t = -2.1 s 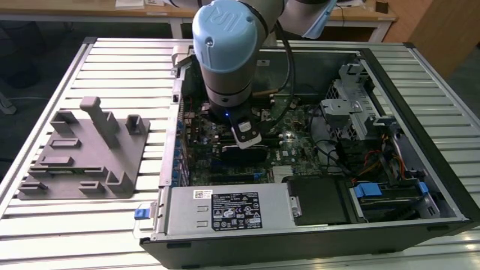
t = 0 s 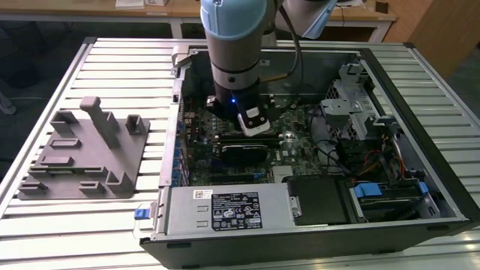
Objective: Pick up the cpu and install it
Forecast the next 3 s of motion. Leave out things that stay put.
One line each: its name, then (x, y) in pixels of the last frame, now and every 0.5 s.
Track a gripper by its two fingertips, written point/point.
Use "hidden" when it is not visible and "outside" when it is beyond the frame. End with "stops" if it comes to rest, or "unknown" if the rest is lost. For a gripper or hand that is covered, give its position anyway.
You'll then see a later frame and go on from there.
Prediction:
gripper: (238, 126)/(238, 126) (240, 123)/(240, 123) (244, 121)/(244, 121) (248, 119)/(248, 119) (251, 117)/(251, 117) stops

